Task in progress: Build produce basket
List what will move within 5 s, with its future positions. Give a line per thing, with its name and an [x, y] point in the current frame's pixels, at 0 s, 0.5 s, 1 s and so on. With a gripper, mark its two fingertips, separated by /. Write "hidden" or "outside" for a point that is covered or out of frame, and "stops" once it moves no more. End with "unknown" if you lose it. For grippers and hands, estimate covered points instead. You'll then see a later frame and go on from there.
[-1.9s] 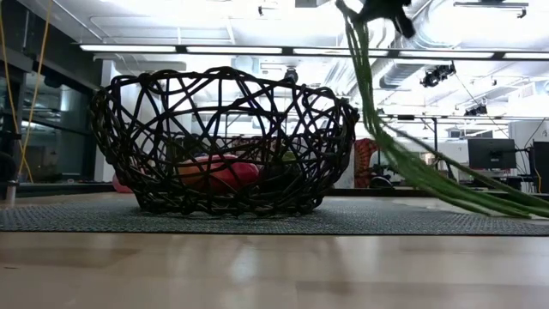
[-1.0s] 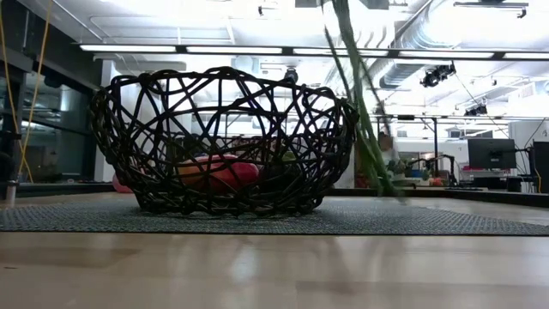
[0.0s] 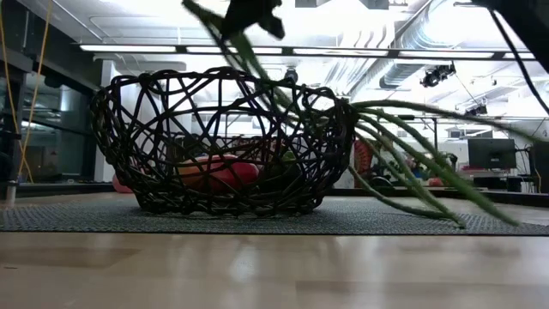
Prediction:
bundle of long green beans: [352, 116] [341, 99] [330, 73] [341, 86] [336, 93] [336, 93] [336, 93] [319, 73] [307, 55] [311, 52] [311, 51]
robot's right gripper: [224, 37]/[224, 37] outside outside outside outside outside outside outside outside [341, 6]/[342, 32] [317, 23]/[321, 50]

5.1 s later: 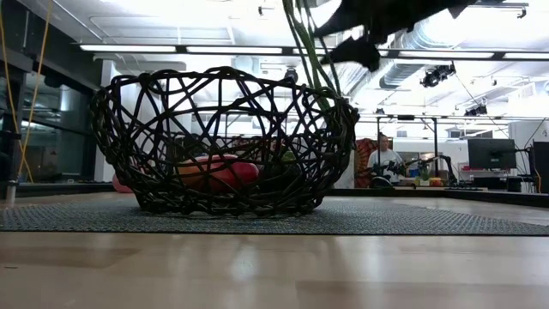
bundle of long green beans: [311, 50] [307, 47] [306, 45] [299, 32] [291, 20] [278, 15] [252, 27] [234, 63] [225, 92] [221, 103] [225, 105]
robot's left gripper: outside outside outside outside outside outside outside [212, 69]/[212, 67] [202, 103]/[203, 101] [200, 126]/[201, 124] [196, 132]/[199, 126]
robot's right gripper: [313, 39]/[320, 62] [296, 59]/[306, 79] [285, 67]/[297, 86] [294, 78]/[295, 80] [311, 44]/[311, 44] [298, 25]/[298, 26] [269, 7]/[269, 7] [252, 55]/[252, 55] [251, 102]/[251, 102] [249, 111]/[249, 111] [260, 118]/[260, 118]

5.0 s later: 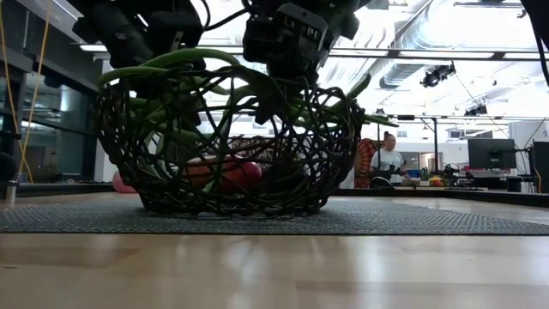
bundle of long green beans: [225, 105] [230, 112] [234, 114] [238, 115] [244, 118] [250, 122] [254, 124] [255, 124] [257, 124] [260, 126] [274, 110]
robot's left gripper: [196, 132]/[199, 126] [197, 134]/[207, 118] [206, 117]/[214, 96] [209, 95]/[215, 75] [197, 83]/[195, 67] [211, 69]/[209, 56] [177, 26]/[174, 6] [56, 44]/[55, 43] [90, 105]/[90, 105] [144, 100]/[144, 100] [171, 117]/[171, 117]
robot's right gripper: [260, 118]/[260, 118] [264, 120]/[264, 120] [273, 124]/[273, 124] [279, 126]/[279, 126] [281, 127]/[281, 127] [290, 118]/[290, 118] [319, 113]/[319, 113] [313, 112]/[313, 112] [310, 112]/[310, 112] [309, 111]/[309, 111] [315, 98]/[315, 98]

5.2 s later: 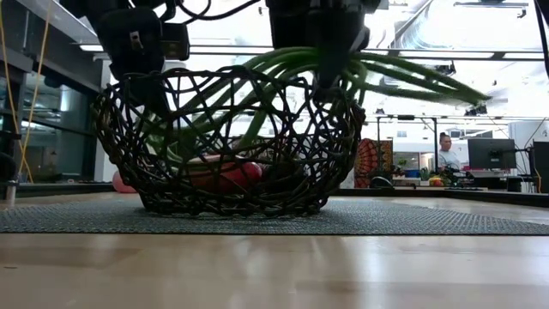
bundle of long green beans: [283, 99] [296, 94] [296, 94] [283, 104] [262, 119] [249, 129] [250, 131] [254, 142] [254, 145] [253, 147] [249, 148]
black woven basket: [229, 141] [229, 141] [238, 139] [241, 138] stops
robot's left gripper: [170, 119]/[170, 119] [158, 140]/[158, 140] [161, 144]/[161, 144] stops
robot's right gripper: [326, 82]/[326, 83] [343, 73]/[343, 73] [344, 71]/[344, 71] [348, 97]/[348, 97] [326, 110]/[326, 110] [315, 92]/[314, 92] [296, 89]/[295, 89] [326, 125]/[325, 124] [326, 147]/[325, 147] [319, 147]/[318, 147] [314, 144]/[308, 143]

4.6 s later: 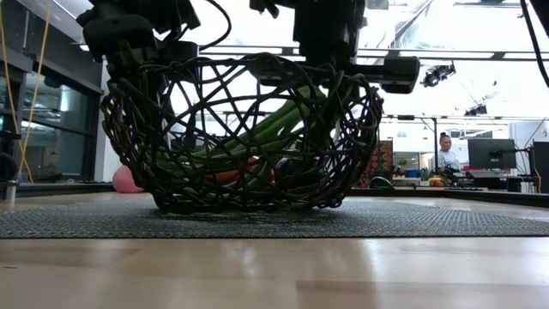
bundle of long green beans: [252, 148] [249, 149] [254, 155] [256, 161] [257, 164] stops
robot's left gripper: [160, 143]/[160, 143] [161, 144]/[161, 144] [162, 144]/[162, 144] [165, 144]/[165, 144] [166, 143]/[166, 143] [169, 142]/[169, 142] [179, 122]/[178, 118] [223, 62]/[221, 45] outside outside outside
robot's right gripper: [318, 147]/[317, 147] [312, 143]/[299, 142] [345, 150]/[309, 146] [354, 132]/[319, 130] [353, 109]/[321, 107] [352, 60]/[333, 63] [383, 69]/[368, 75] [374, 57]/[360, 64] [389, 58]/[382, 67] [350, 16]/[348, 36] [346, 10]/[345, 29]

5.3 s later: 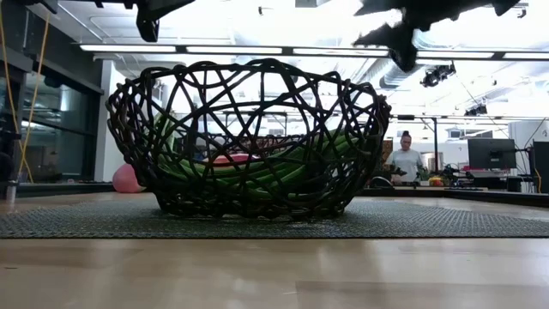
red chili pepper: hidden hidden hidden hidden hidden hidden hidden [473, 6] [401, 5] [330, 4] [268, 54]
robot's left gripper: outside outside outside outside [195, 1]/outside [195, 1]/outside [195, 1]/outside outside outside outside outside
robot's right gripper: [350, 21]/[352, 43] [523, 29]/outside outside outside outside outside outside outside/[411, 8] outside outside [253, 35]/[254, 41]

